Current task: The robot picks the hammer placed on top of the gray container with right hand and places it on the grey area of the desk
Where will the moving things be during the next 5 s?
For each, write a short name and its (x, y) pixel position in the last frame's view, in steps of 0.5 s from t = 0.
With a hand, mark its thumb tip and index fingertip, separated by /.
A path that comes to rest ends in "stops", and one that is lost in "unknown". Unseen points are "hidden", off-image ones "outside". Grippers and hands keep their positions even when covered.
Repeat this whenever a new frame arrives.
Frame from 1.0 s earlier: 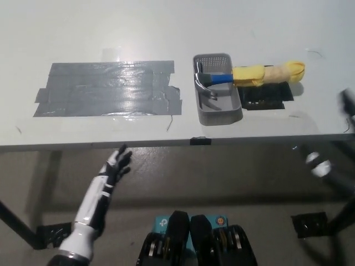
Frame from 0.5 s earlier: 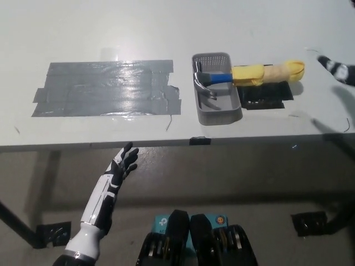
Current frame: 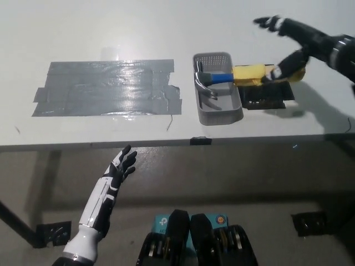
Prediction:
hammer with yellow-wrapped blue handle: (250, 77) (250, 77) (250, 77) (250, 77) (250, 77) (250, 76) (250, 76) (250, 70) (239, 47) (217, 8) (140, 37)
left robot hand: (113, 163)/(130, 146) (109, 166)/(126, 148) (108, 167)/(125, 149) (109, 168)/(126, 150) (110, 169)/(128, 151) (112, 169)/(130, 151) (112, 169)/(131, 152) (112, 169)/(131, 152) (113, 168)/(131, 151) stops
right robot hand: (262, 80)/(254, 21) (254, 85)/(238, 41) (265, 89)/(247, 49) (267, 93)/(252, 53) (262, 101)/(248, 60) (255, 104)/(243, 65) (252, 101)/(245, 67) (248, 93)/(248, 62) (238, 68)/(239, 40) (222, 31)/(220, 7) (152, 61)/(138, 26)

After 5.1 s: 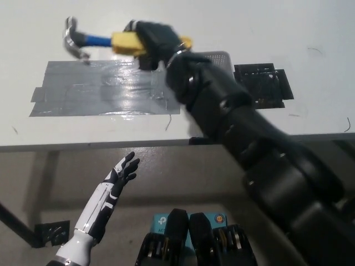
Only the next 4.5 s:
hammer with yellow-wrapped blue handle: (128, 43) (108, 72) (135, 102) (142, 111) (144, 113) stops
left robot hand: (115, 169)/(134, 152) (116, 167)/(136, 151) (119, 164)/(138, 148) (121, 163)/(139, 147) (121, 162)/(140, 146) (120, 163)/(138, 147) (118, 165)/(137, 149) (117, 165)/(135, 150) (105, 167)/(122, 150) (98, 168)/(115, 151)
right robot hand: (141, 67)/(125, 30) (122, 94)/(102, 59) (145, 119)/(135, 91) (136, 108)/(127, 68) (110, 64)/(114, 21) (120, 5)/(143, 0) (207, 38)/(234, 11) (258, 143)/(292, 92) (248, 199)/(277, 139) (239, 211)/(265, 149)

